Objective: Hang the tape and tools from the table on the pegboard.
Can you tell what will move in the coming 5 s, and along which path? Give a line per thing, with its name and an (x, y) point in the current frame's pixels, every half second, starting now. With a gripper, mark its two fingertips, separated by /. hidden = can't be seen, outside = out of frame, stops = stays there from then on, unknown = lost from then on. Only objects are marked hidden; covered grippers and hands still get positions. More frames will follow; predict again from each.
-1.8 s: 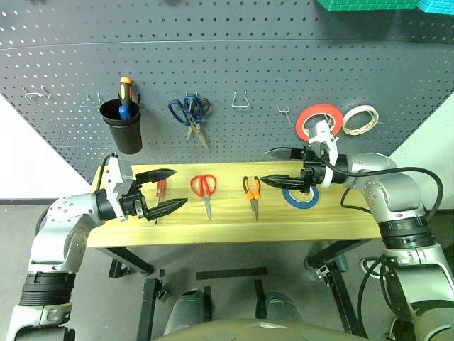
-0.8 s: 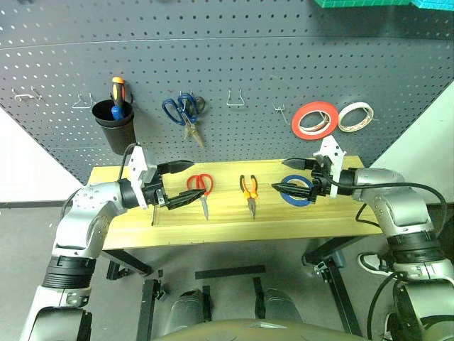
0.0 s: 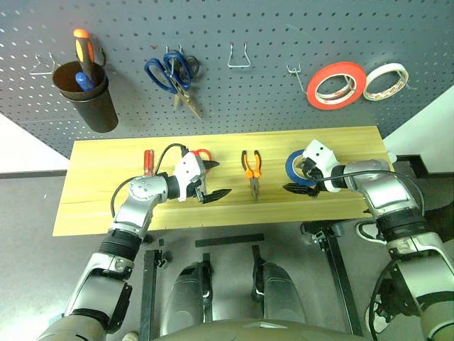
blue tape roll: (304, 168) (306, 164) (305, 163) (298, 150) (293, 123) (298, 98) (297, 103) (288, 106) (274, 105) (270, 106) (270, 108)
orange-handled pliers: (253, 172) (253, 169) (254, 168) (255, 170) (254, 176) (251, 182) (249, 183) (245, 184) stops
red-handled scissors: (199, 170) (198, 167) (199, 165) (200, 167) (201, 173) (200, 180) (198, 182) (195, 184) stops
red-handled screwdriver: (148, 172) (147, 168) (147, 166) (149, 169) (151, 175) (152, 182) (150, 186) (147, 189) stops
left gripper: (220, 163)/(232, 190) (226, 164)/(238, 191) (227, 163)/(240, 190) (212, 154)/(227, 183) (199, 140)/(214, 171) (197, 125)/(212, 159) (199, 116)/(212, 149) (198, 113)/(212, 145) (195, 114)/(210, 145) (189, 126)/(204, 154) (182, 143)/(197, 168)
right gripper: (295, 166)/(282, 187) (296, 166)/(287, 183) (296, 168)/(293, 180) (290, 160)/(288, 169) (286, 138)/(280, 150) (290, 116)/(282, 129) (286, 117)/(280, 128) (278, 119)/(271, 128) (264, 117)/(257, 124) (268, 128)/(256, 140) (273, 145)/(255, 162)

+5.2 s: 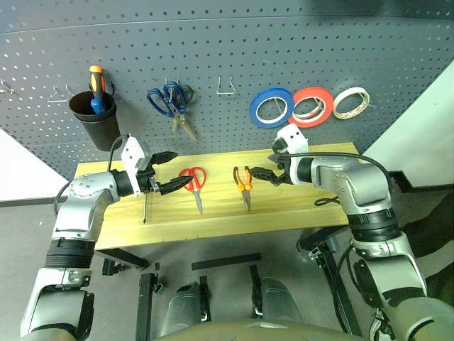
blue tape roll: (272, 108) (274, 102) (280, 86) (282, 82) (286, 81) (290, 80) (289, 84) (279, 100) (272, 106) stops
orange-handled pliers: (244, 185) (244, 182) (246, 173) (245, 170) (244, 168) (243, 167) (243, 144) (232, 48) (227, 34) (226, 32) (225, 47)
red-handled scissors: (194, 186) (194, 182) (193, 173) (193, 170) (194, 169) (196, 168) (196, 170) (196, 180) (193, 184) stops
red-handled screwdriver: (147, 190) (146, 187) (142, 177) (141, 175) (143, 173) (144, 172) (145, 173) (148, 183) (145, 188) stops
left gripper: (178, 154)/(194, 177) (185, 168)/(200, 189) (190, 169)/(205, 189) (193, 169)/(208, 190) (189, 168)/(204, 189) (186, 167)/(201, 188) (174, 144)/(190, 168) (158, 109)/(178, 138) (151, 98)/(173, 126) (150, 104)/(173, 132) (148, 111)/(172, 138)
right gripper: (267, 158)/(248, 170) (260, 160)/(241, 169) (250, 159)/(236, 167) (248, 160)/(233, 169) (247, 162)/(236, 170) (245, 164)/(239, 172) (245, 144)/(237, 153) (234, 51)/(220, 60) (227, 38)/(215, 40) (224, 37)/(213, 38) (224, 53)/(214, 55)

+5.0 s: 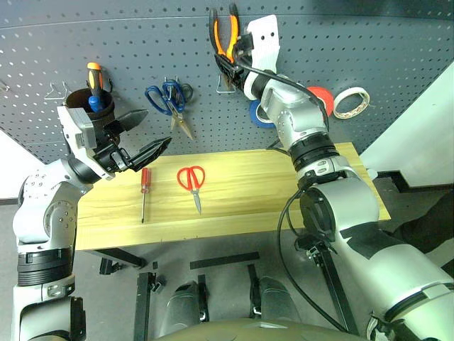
blue tape roll: (270, 108) (271, 108) (271, 108) (277, 107) (282, 106) (287, 99) (293, 91) (287, 89) (286, 89) (287, 88) (290, 89)
orange-handled pliers: (225, 47) (230, 77) (229, 80) (234, 78) (240, 76) (243, 68) (247, 57) (240, 55) (238, 55) (240, 54) (243, 55)
red-handled scissors: (193, 185) (193, 185) (194, 185) (197, 184) (200, 182) (200, 178) (201, 173) (196, 172) (194, 172) (193, 163) (190, 148)
red-handled screwdriver: (145, 188) (145, 189) (146, 189) (149, 187) (153, 184) (152, 180) (152, 173) stops
left gripper: (148, 111)/(172, 138) (149, 112)/(172, 139) (156, 132)/(177, 153) (169, 152)/(193, 166) (181, 172)/(209, 180) (187, 181)/(215, 186) (189, 183)/(214, 187) (194, 181)/(201, 182) (193, 182)/(197, 182) (189, 178)/(194, 178) (184, 165)/(189, 166)
right gripper: (224, 53)/(214, 55) (243, 51)/(221, 57) (263, 90)/(244, 112) (265, 114)/(254, 137) (267, 138)/(264, 163) (267, 148)/(267, 173) (263, 148)/(261, 174) (265, 150)/(262, 175) (265, 148)/(262, 173) (271, 141)/(268, 167) (269, 133)/(268, 161)

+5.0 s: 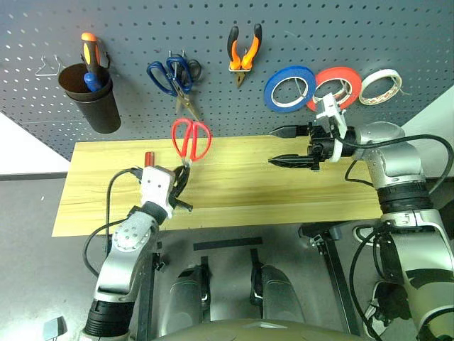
blue tape roll: (290, 89) (289, 96) (288, 104) (286, 104) (287, 105) (286, 105) (282, 106) (282, 106) (281, 106) (280, 109) (285, 110)
orange-handled pliers: (243, 55) (245, 64) (246, 72) (243, 73) (245, 74) (243, 75) (239, 75) (239, 75) (238, 77) (238, 80) (244, 80)
red-handled scissors: (190, 148) (188, 126) (187, 104) (188, 101) (186, 106) (192, 103) (193, 110) (189, 107) (188, 110) (187, 113) (193, 112)
red-handled screwdriver: (149, 174) (151, 178) (154, 181) (152, 183) (155, 182) (153, 183) (151, 184) (151, 184) (151, 184) hidden (156, 186)
left gripper: (184, 165)/(189, 166) (184, 145)/(189, 146) (184, 125)/(189, 126) (186, 121)/(191, 123) (183, 126)/(188, 127) (189, 121)/(194, 123) (188, 128)/(193, 129) (184, 124)/(190, 126) (171, 122)/(189, 126) (144, 128)/(178, 137) (110, 170)/(150, 173)
right gripper: (269, 133)/(268, 161) (271, 121)/(270, 149) (274, 110)/(272, 138) (280, 110)/(275, 140) (279, 111)/(274, 140) (279, 112)/(274, 143) (279, 112)/(274, 143) (275, 107)/(270, 138) (274, 100)/(269, 131) (275, 95)/(270, 126) (262, 131)/(259, 158)

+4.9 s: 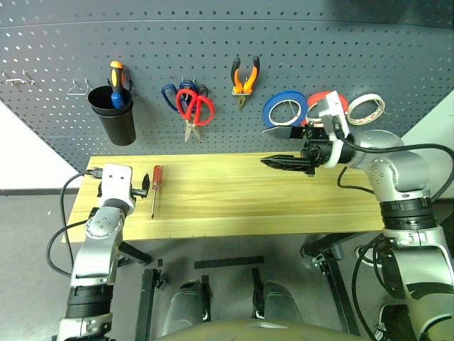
blue tape roll: (284, 111) (285, 109) (292, 92) (294, 82) (289, 80) (291, 80) (289, 90) (288, 100) (287, 106) stops
orange-handled pliers: (244, 81) (244, 78) (246, 59) (245, 45) (239, 44) (240, 43) (243, 55) (245, 68) (245, 75) stops
red-handled scissors: (194, 112) (191, 109) (187, 93) (184, 83) (178, 84) (178, 83) (183, 92) (189, 101) (192, 105) stops
red-handled screwdriver: (156, 186) (155, 185) (152, 174) (149, 169) (148, 170) (151, 179) (142, 130) (132, 80) hidden (77, 34) (82, 43)
left gripper: (106, 170)/(148, 173) (125, 170)/(159, 174) (131, 170)/(162, 173) (133, 162)/(160, 163) (145, 167)/(150, 167) (150, 175)/(156, 175) (141, 128)/(149, 128) (131, 81)/(141, 80) (97, 25)/(111, 24) (74, 19)/(90, 18) (77, 42)/(92, 41)
right gripper: (262, 131)/(260, 160) (261, 130)/(253, 152) (260, 135)/(252, 156) (247, 136)/(238, 161) (243, 134)/(236, 160) (240, 124)/(239, 151) (250, 101)/(248, 133) (259, 78)/(257, 114) (262, 68)/(260, 105) (263, 66)/(260, 102) (264, 65)/(260, 101)

